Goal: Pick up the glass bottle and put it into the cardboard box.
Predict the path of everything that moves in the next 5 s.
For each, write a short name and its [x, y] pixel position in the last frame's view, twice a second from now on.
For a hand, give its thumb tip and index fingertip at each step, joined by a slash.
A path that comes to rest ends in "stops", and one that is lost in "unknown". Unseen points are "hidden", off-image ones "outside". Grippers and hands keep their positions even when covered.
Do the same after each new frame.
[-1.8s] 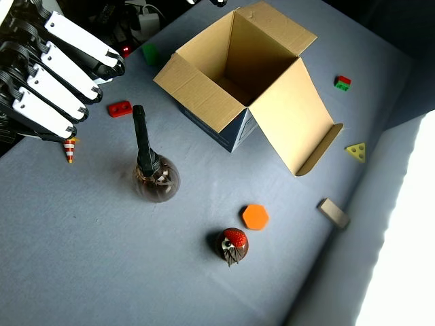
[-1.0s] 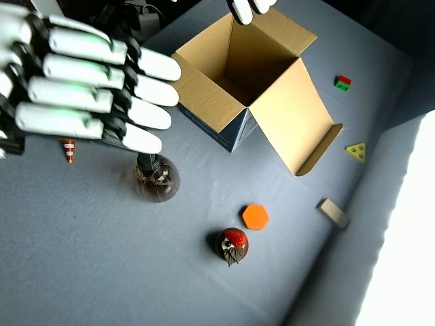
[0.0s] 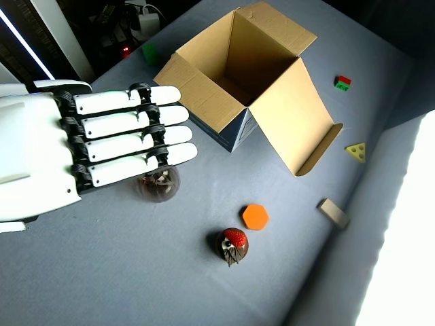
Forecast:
left white robot hand: [90, 88]/[179, 94] [97, 99]/[183, 103] [101, 108]/[186, 111] [112, 124]/[193, 128] [117, 139]/[195, 144] [116, 143]/[195, 144] [122, 162]/[203, 147] [121, 156]/[203, 138] [121, 161]/[205, 138] [121, 165]/[206, 138] [123, 167]/[204, 139]
right white robot hand: outside outside [126, 0]/[185, 5] [122, 0]/[185, 12] [108, 5]/[173, 26] [99, 13]/[162, 37] [105, 13]/[167, 35] [102, 14]/[166, 36] [106, 19]/[168, 40] [109, 24]/[171, 44] [114, 27]/[172, 46]

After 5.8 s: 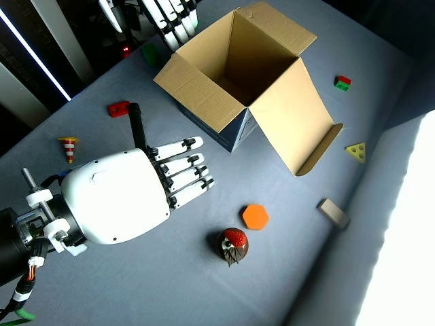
brown glass spray bottle: [151, 164] [147, 150] [143, 137] [139, 124] [145, 86] [160, 67] [178, 48] [208, 33] [229, 35] [234, 43] [233, 48]
left white robot hand: [126, 170]/[202, 142] [121, 157]/[185, 129] [117, 145]/[168, 115] [112, 132]/[151, 102] [109, 96]/[161, 57] [125, 80]/[185, 42] [145, 54]/[209, 22] [179, 36]/[236, 9] [203, 45]/[255, 19] [212, 52]/[256, 28] [216, 58]/[254, 34]
right white robot hand: [120, 31]/[175, 50] [121, 32]/[177, 49] [123, 33]/[178, 49] [124, 33]/[179, 49] [126, 34]/[182, 49] [128, 34]/[184, 49] outside outside outside outside outside

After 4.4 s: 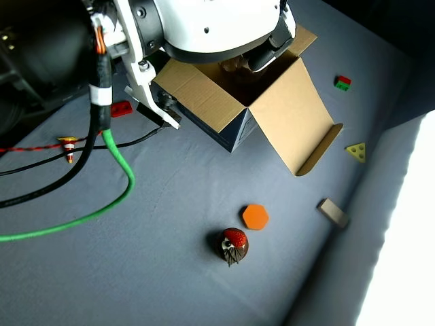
brown glass spray bottle: [235, 42] [233, 47] [232, 52] [231, 57] [229, 60] [228, 61] [225, 62] stops
left white robot hand: [211, 51]/[257, 27] [215, 57]/[254, 33] [219, 62]/[251, 39] [219, 68]/[250, 44] [216, 73]/[247, 49] [207, 70]/[258, 38] [200, 54]/[271, 18] [162, 36]/[242, 28] [122, 57]/[176, 87] [107, 82]/[134, 118] [103, 92]/[116, 119]
right white robot hand: outside outside outside outside outside outside outside [105, 14]/[170, 37] [101, 7]/[170, 32] [105, 3]/[171, 17] [113, 1]/[173, 0]

